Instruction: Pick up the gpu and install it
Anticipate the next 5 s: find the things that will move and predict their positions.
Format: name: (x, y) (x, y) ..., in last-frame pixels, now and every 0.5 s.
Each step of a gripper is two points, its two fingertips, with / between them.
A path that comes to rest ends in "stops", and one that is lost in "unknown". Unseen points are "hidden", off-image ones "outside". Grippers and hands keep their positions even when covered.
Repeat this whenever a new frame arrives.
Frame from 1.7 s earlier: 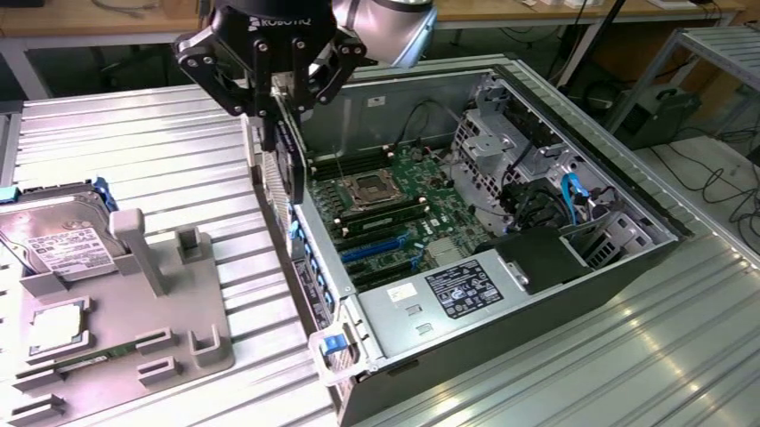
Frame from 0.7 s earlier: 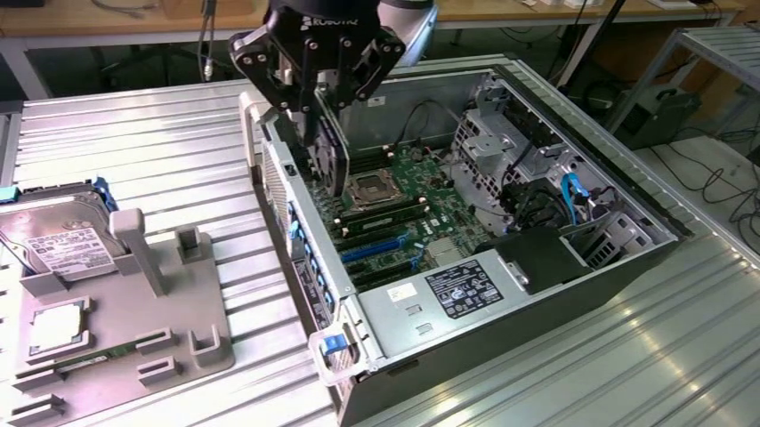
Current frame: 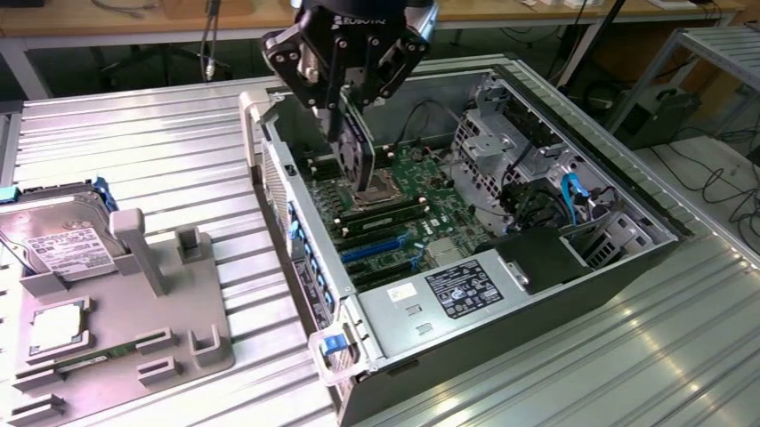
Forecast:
graphics card: (354, 140) (372, 136) (389, 132) (405, 128) (422, 124) (442, 121) (458, 117) stops
gripper: (353, 133)/(335, 136) (371, 130)/(354, 133) (386, 128)/(369, 130) (406, 125)/(390, 127) (427, 122)/(412, 124) (445, 120)/(431, 122) (461, 118)/(448, 120) stops

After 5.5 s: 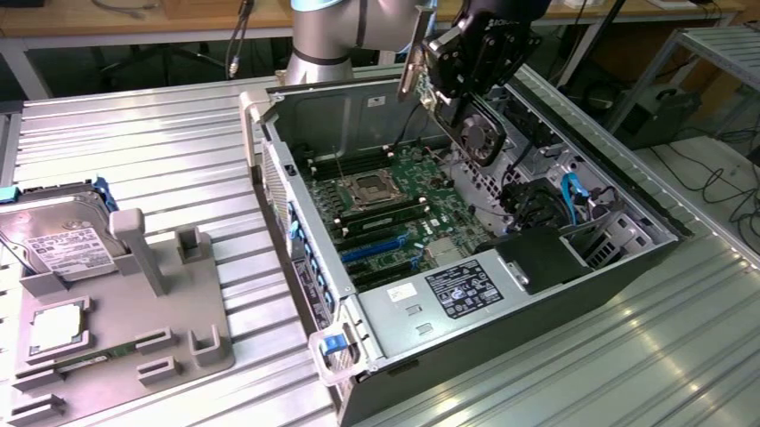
graphics card: (461, 114) (460, 113) (458, 113) (457, 112) (455, 111) (453, 110) (452, 109) stops

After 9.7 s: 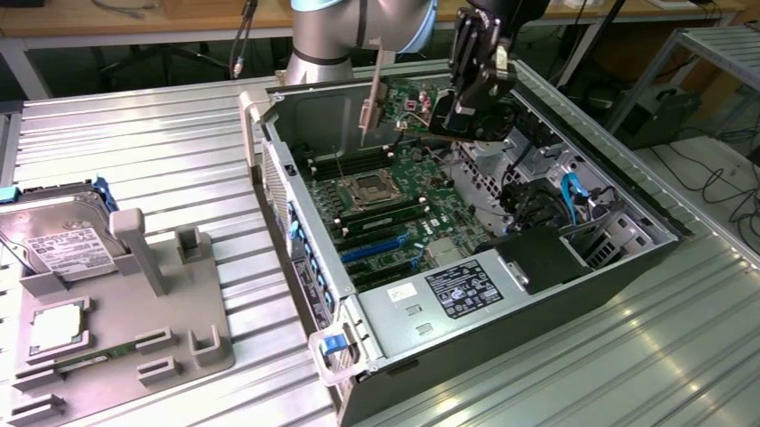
graphics card: (438, 108) (437, 109) (437, 110) (438, 112) (438, 114) (439, 115) (440, 118) (441, 121) (442, 124) stops

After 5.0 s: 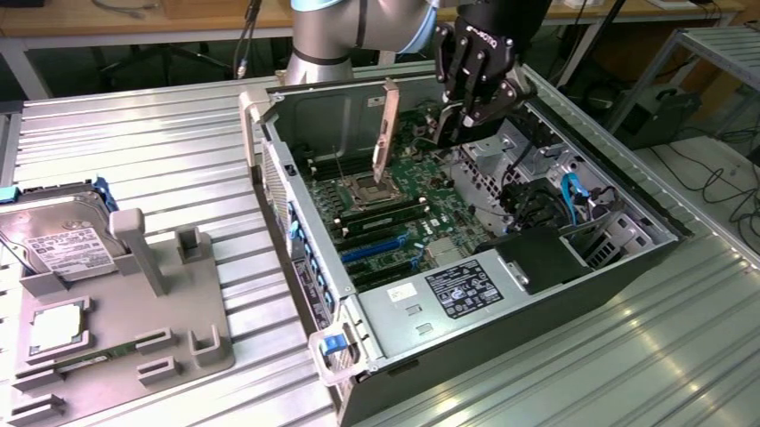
graphics card: (442, 129) (441, 131) (441, 132) (440, 134) (439, 136) (439, 138) (438, 140) (437, 143) (435, 145) (433, 148) (431, 151)
gripper: (449, 128)/(458, 138) (449, 129)/(457, 139) (448, 131)/(457, 141) (447, 133)/(456, 143) (447, 134)/(456, 144) (446, 137)/(455, 147) (445, 140)/(454, 149) (444, 141)/(453, 151) (444, 143)/(452, 153) (442, 147)/(450, 157) (441, 151)/(448, 161)

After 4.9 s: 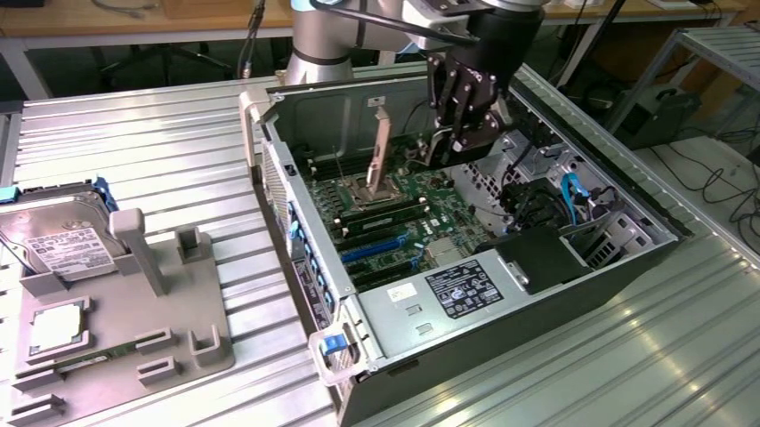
graphics card: (431, 151) (430, 152) (429, 154) (427, 155) (425, 157) (423, 159) (423, 160) (423, 161) (419, 167) (416, 174) (416, 178)
gripper: (441, 151)/(449, 161) (440, 153)/(448, 163) (440, 154)/(447, 164) (437, 157)/(445, 167) (435, 159)/(442, 169) (433, 162)/(440, 172) (433, 162)/(440, 172) (433, 163)/(440, 173) (430, 168)/(437, 178) (427, 175)/(434, 185) (426, 178)/(432, 188)

